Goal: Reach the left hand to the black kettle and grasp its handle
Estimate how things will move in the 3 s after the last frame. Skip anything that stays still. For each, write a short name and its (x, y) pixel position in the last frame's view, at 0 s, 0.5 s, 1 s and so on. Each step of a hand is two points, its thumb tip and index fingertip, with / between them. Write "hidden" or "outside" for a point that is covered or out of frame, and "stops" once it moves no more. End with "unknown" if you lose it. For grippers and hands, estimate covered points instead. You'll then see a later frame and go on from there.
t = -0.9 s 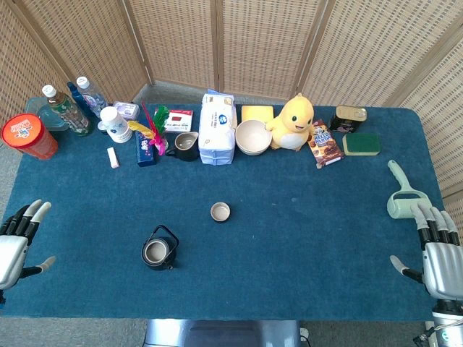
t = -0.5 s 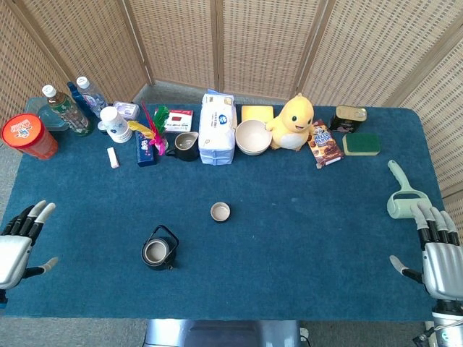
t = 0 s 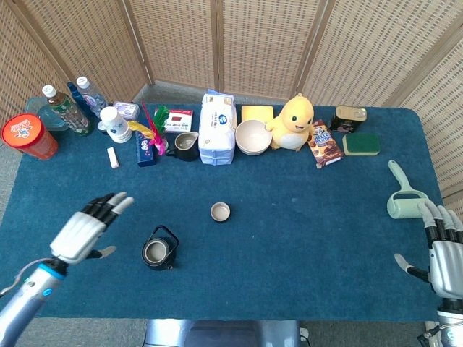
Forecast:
black kettle: (160, 250) (160, 250) (160, 250) (160, 250) (166, 248) (167, 224) (160, 216)
left robot hand: (114, 248)/(132, 200) (153, 244)/(180, 202) (166, 242)/(193, 201) (174, 238)/(196, 210) (176, 232)/(187, 219) (168, 217)/(173, 210) (166, 205)/(170, 195)
right robot hand: (396, 255)/(420, 204) (402, 253)/(427, 202) stops

